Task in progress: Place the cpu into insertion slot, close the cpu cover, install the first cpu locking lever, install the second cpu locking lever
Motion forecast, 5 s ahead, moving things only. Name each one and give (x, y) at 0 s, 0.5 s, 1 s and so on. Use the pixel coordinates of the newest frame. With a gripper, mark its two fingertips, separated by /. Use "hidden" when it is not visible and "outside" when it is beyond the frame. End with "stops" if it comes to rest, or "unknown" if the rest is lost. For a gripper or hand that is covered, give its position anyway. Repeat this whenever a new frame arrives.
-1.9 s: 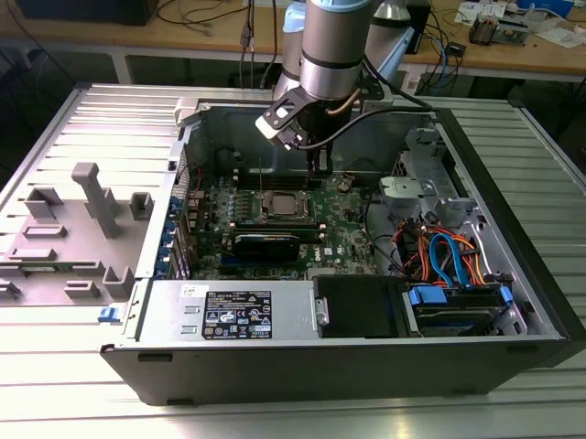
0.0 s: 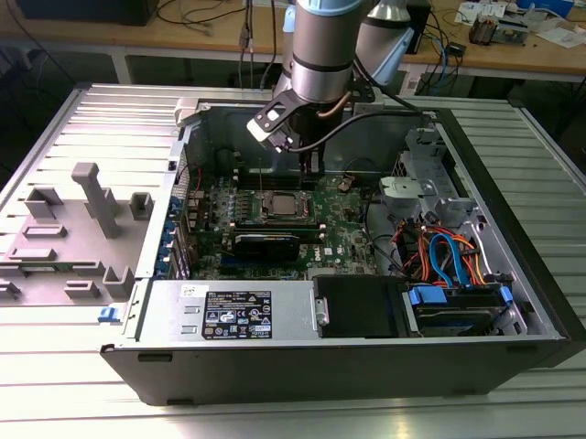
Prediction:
metal CPU locking lever: (305, 197) (303, 197) (301, 198) (298, 199) (294, 201) (290, 205) (287, 207) (285, 209) stops
gripper: (304, 187)/(304, 187) (300, 188)/(300, 188) (297, 191)/(297, 190) (293, 194)/(293, 193) (284, 195)/(284, 194) (276, 197)/(276, 196) (272, 199)/(272, 199) stops

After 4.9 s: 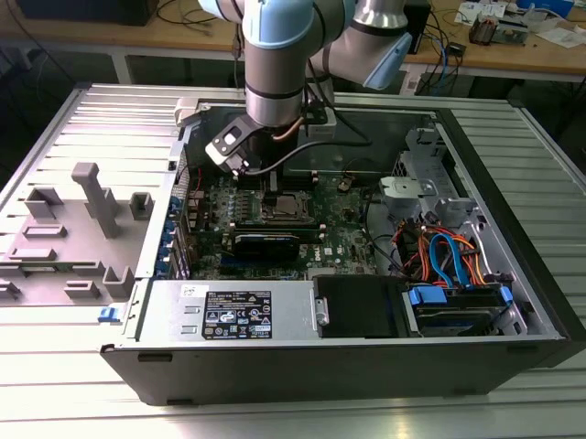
gripper: (268, 202)/(268, 202) (272, 202)/(272, 202) (280, 202)/(280, 202) (285, 202)/(285, 201) stops

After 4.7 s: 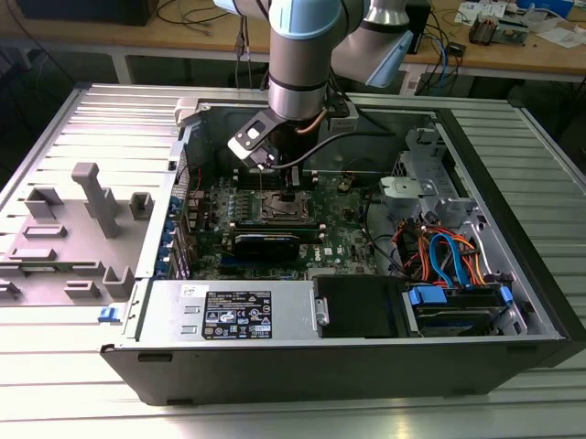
gripper: (286, 199)/(286, 198) (286, 197)/(286, 197) (286, 195)/(286, 194) (286, 188)/(286, 188) stops

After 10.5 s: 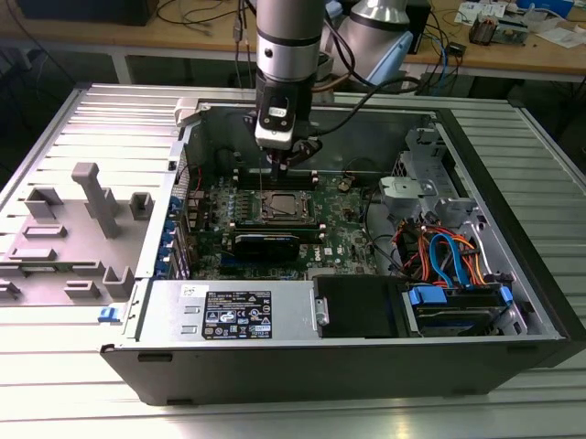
gripper: (276, 176)/(276, 176) (274, 177)/(273, 177) (273, 177)/(273, 177) (273, 177)/(273, 177) (273, 177)/(273, 177) (273, 177)/(273, 177) (273, 177)/(273, 177) (273, 177)/(273, 177) (272, 177)/(272, 177) (267, 177)/(266, 177) (258, 177)/(258, 177)

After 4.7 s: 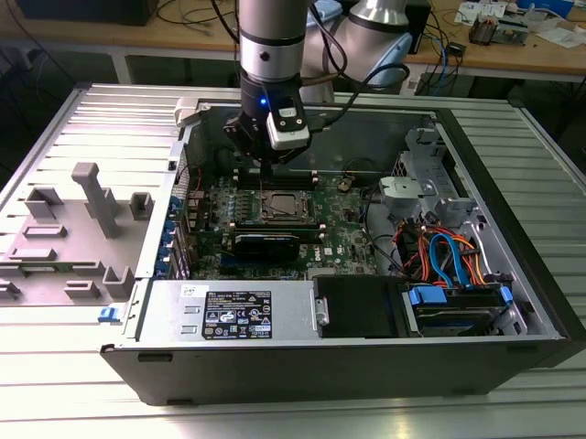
gripper: (263, 177)/(263, 177) (256, 177)/(256, 177) stops

